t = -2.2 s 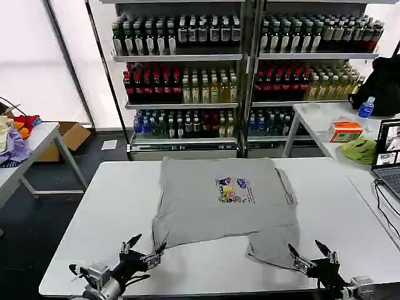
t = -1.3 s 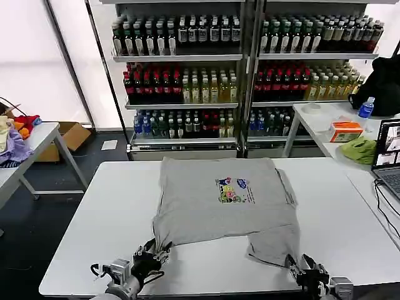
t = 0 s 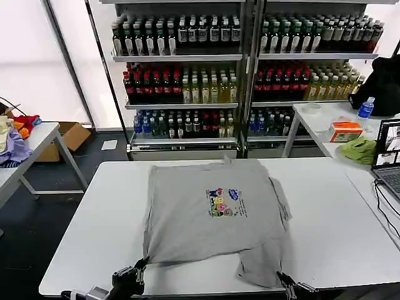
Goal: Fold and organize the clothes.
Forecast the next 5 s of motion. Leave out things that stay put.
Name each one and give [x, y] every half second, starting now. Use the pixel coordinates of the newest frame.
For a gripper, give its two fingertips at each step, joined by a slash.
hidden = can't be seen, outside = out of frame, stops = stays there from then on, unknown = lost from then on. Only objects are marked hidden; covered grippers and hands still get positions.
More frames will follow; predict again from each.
gray printed polo shirt: [217, 217] [210, 216] [204, 211] [205, 204] [204, 204] [204, 204] [204, 204] [203, 211] [199, 221] [194, 229] [192, 232]
robot's left gripper: [148, 258]/[148, 258] [124, 264]/[124, 265] [128, 237]/[128, 237] [126, 211]/[146, 216] [121, 204]/[141, 208] [128, 218]/[148, 223] [137, 226]/[138, 226] [133, 238]/[133, 238] [111, 267]/[134, 269] [88, 259]/[113, 260] [94, 220]/[117, 222]
robot's right gripper: [271, 278]/[271, 278] [270, 264]/[270, 264] [275, 222]/[275, 222] [252, 208]/[272, 203] [253, 209]/[274, 204] [266, 227]/[266, 227] [263, 233]/[263, 233] [265, 241]/[265, 241] [250, 259]/[272, 251] [257, 231]/[279, 223] [242, 192]/[260, 184]

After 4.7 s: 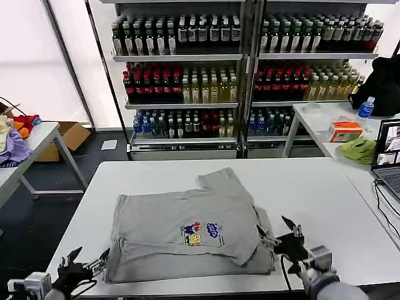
gray printed polo shirt: [192, 232] [192, 232] [192, 232] [192, 232] [192, 232] [192, 232] [192, 231] [192, 235] [192, 244] [193, 247] [193, 247]
robot's left gripper: [86, 243]/[111, 244] [102, 206]/[123, 209] [115, 193]/[133, 195] [123, 195]/[134, 196] [125, 199]/[126, 199] [127, 197]/[127, 198] [124, 189]/[124, 189] [119, 198]/[119, 199] [106, 220]/[126, 226] [94, 225]/[116, 233] [98, 230]/[122, 233]
robot's right gripper: [253, 214]/[274, 206] [235, 181]/[252, 173] [225, 171]/[240, 165] [221, 175]/[221, 175] [221, 179]/[221, 179] [223, 175]/[223, 175] [223, 164]/[223, 164] [237, 180]/[237, 180] [241, 221]/[241, 221] [246, 215]/[266, 209] [262, 209]/[284, 203]

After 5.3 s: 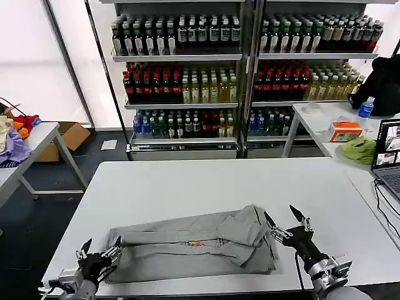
gray printed polo shirt: [193, 247] [193, 247] [195, 247] [172, 244] [148, 242] [148, 241] [162, 241] stops
robot's left gripper: [96, 237]/[120, 234] [118, 246]/[118, 246] [126, 246]/[127, 246] [94, 234]/[94, 234] [58, 218]/[58, 218] [121, 203]/[122, 203] [163, 213]/[163, 213] [169, 219]/[190, 221] [138, 209]/[160, 210] [123, 226]/[135, 225] [135, 230]/[135, 230]
robot's right gripper: [264, 213]/[285, 207] [265, 212]/[287, 206] [265, 211]/[287, 206] [266, 209]/[288, 204] [265, 211]/[287, 205] [271, 213]/[293, 208] [270, 216]/[293, 211] [270, 215]/[293, 209] [268, 215]/[291, 209] stops

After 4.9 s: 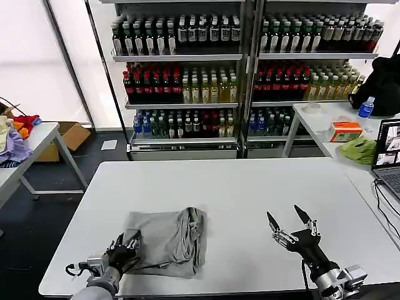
gray printed polo shirt: [163, 242] [151, 241] [119, 235] [106, 227] [156, 226] [178, 232] [177, 232] [188, 232] [208, 230] [228, 229] [233, 229]
robot's left gripper: [134, 231]/[134, 231] [133, 229]/[133, 229] [79, 217]/[79, 217] [88, 198]/[88, 198] [176, 208]/[192, 202] [176, 204]/[192, 200] [128, 192]/[147, 189] [109, 192]/[128, 188] [104, 194]/[124, 189] [112, 189]/[131, 185] [119, 191]/[138, 186]
robot's right gripper: [266, 213]/[290, 206] [268, 212]/[291, 206] [271, 211]/[294, 206] [276, 211]/[299, 207] [272, 218]/[294, 213] [238, 229]/[258, 225] [205, 235]/[205, 235] [214, 230]/[214, 230] [245, 228]/[263, 221] [259, 215]/[280, 208] [238, 221]/[257, 216]

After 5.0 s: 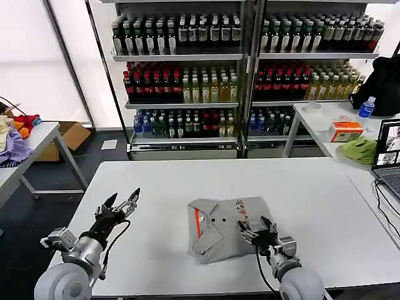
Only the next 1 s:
robot's left gripper: [119, 191]/[138, 186] [126, 193]/[145, 190] [130, 200]/[150, 198]
robot's right gripper: [238, 221]/[257, 216] [265, 204]/[287, 200] [288, 208]/[311, 205]

